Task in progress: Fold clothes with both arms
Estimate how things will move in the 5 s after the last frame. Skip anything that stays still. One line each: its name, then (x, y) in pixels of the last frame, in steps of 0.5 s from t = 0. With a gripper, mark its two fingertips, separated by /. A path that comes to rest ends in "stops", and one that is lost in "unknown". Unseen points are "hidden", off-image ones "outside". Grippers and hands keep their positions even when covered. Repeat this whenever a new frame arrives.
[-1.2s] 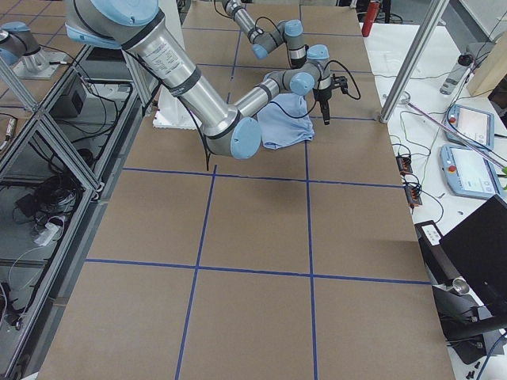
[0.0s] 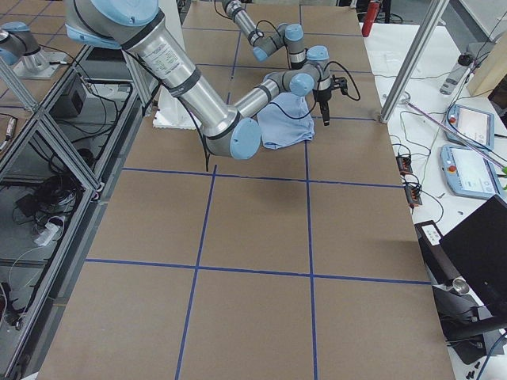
robot's left gripper: (303, 95)/(304, 95) (307, 93)/(308, 94) (310, 87)/(312, 89) (309, 52)/(310, 59) (309, 14)/(304, 22) outside outside outside stops
robot's right gripper: (324, 113)/(326, 125) (324, 113)/(326, 125) (325, 114)/(327, 127) (338, 125)/(343, 140) (348, 164)/(360, 182) (319, 215)/(331, 240) (268, 243)/(272, 270) (256, 245)/(257, 273) (256, 244)/(257, 272) stops

